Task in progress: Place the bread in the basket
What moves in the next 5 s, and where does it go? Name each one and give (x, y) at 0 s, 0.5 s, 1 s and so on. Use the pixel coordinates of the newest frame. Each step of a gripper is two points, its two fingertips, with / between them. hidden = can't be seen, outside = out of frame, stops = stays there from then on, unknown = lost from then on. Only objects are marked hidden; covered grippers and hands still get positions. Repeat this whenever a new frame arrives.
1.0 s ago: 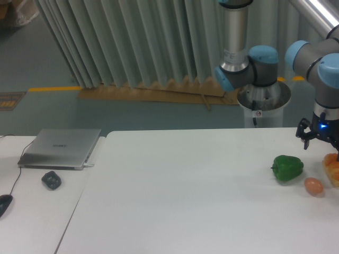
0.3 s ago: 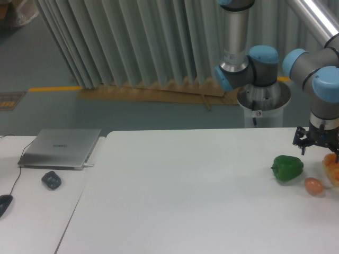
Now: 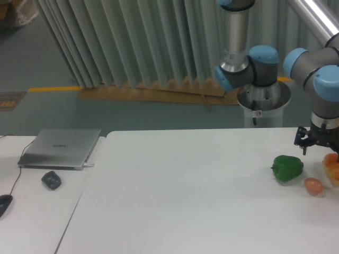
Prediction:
gripper: outside/(307, 154) outside/(312, 154) outside/(313, 154) outside/(314, 153) outside/(317, 153) outside/(328, 164) outside/(330, 172) outside/(338, 175) outside/(331, 169) outside outside

